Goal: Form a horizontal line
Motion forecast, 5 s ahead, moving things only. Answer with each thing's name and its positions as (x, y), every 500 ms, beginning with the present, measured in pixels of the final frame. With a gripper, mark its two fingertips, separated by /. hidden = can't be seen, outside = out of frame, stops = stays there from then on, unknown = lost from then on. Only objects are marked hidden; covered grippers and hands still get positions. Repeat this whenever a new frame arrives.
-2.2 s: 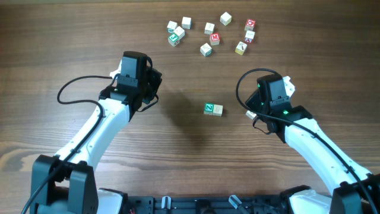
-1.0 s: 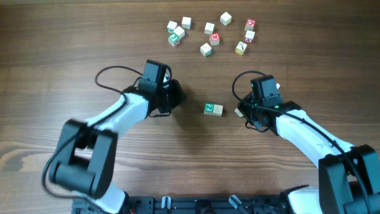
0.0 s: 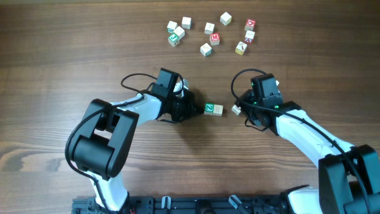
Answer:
white picture block with blue side: (237, 109) (238, 108) (235, 111) (233, 111) (231, 111) (229, 111) stops
robot's right gripper: (239, 100)/(247, 110) (247, 101)/(248, 101) (241, 106)/(241, 107) (241, 110)/(241, 110) (237, 110)/(237, 110) stops

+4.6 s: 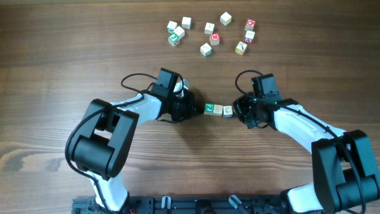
robot's right gripper: (234, 110)/(234, 111) (234, 110)/(234, 111) (233, 111)/(233, 111) (237, 117)/(237, 117) (230, 121)/(230, 121) (230, 118)/(230, 119) (230, 118)/(230, 118) (235, 123)/(235, 123) (238, 110)/(239, 110) (234, 108)/(234, 108) (233, 107)/(233, 108)

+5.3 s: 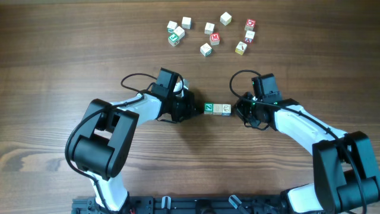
robot's left gripper: (203, 112)/(203, 112) (203, 112)/(203, 112) (203, 112)/(203, 112) (202, 112)/(202, 112) (202, 113)/(202, 113) (188, 107)/(188, 107) (190, 79)/(190, 79) (180, 78)/(180, 78) (136, 90)/(136, 90) (134, 101)/(134, 101) (133, 108)/(133, 108)
robot's right gripper: (236, 110)/(236, 110) (233, 118)/(234, 119) (233, 125)/(233, 125) (231, 121)/(231, 121) (232, 124)/(232, 124) (235, 129)/(235, 129) (231, 119)/(242, 129) (243, 139)/(244, 139) (243, 115)/(249, 118) (219, 88)/(219, 88) (222, 73)/(222, 73)

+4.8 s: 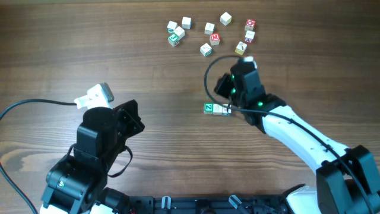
robot's left gripper: (134, 103)/(134, 103) (133, 108)/(133, 108) (133, 108)/(133, 108) (134, 108)/(134, 108) (134, 108)/(134, 108) (135, 108)/(135, 108) (135, 108)/(135, 108) (134, 109)/(135, 109) (134, 109)/(135, 109) (135, 109)/(135, 109) (139, 109)/(139, 109)
robot's right gripper: (220, 79)/(220, 79) (214, 80)/(215, 80) (206, 85)/(206, 86) (207, 94)/(207, 94) (207, 98)/(207, 98) (207, 99)/(207, 99) (206, 98)/(207, 98) (214, 93)/(214, 93) (228, 95)/(228, 95) (250, 120)/(250, 120) (236, 118)/(236, 118)

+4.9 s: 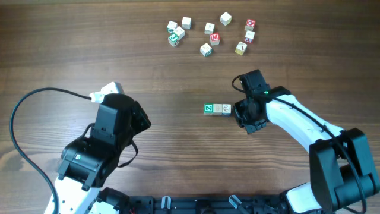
robot's right gripper: (238, 121)/(238, 121) (232, 120)/(232, 121) (231, 119)/(231, 120) (230, 118)/(230, 118) (230, 118)/(230, 118) (230, 118)/(230, 119) (230, 121)/(231, 121) (237, 105)/(237, 106) (231, 95)/(231, 95) (228, 98)/(228, 99) (227, 99)/(227, 99)

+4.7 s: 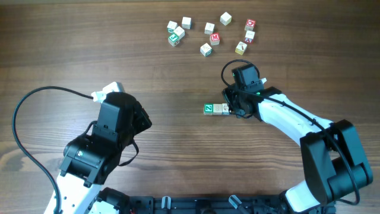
robot's left gripper: (139, 110)/(139, 110) (139, 110)/(139, 110) (139, 110)/(139, 110) (139, 110)/(139, 110) (139, 110)/(139, 110) (139, 110)/(139, 110) (139, 110)/(139, 110) (139, 109)/(139, 109) (118, 110)/(118, 110) (85, 136)/(113, 119) (84, 144)/(113, 126)
robot's right gripper: (227, 99)/(228, 99) (227, 100)/(228, 100) (227, 99)/(227, 100) (226, 100)/(227, 100) (226, 100)/(226, 100) (226, 100)/(226, 100) (227, 98)/(227, 98) (251, 103)/(251, 103) (292, 101)/(292, 101) (326, 112)/(343, 136) (324, 119)/(342, 144)

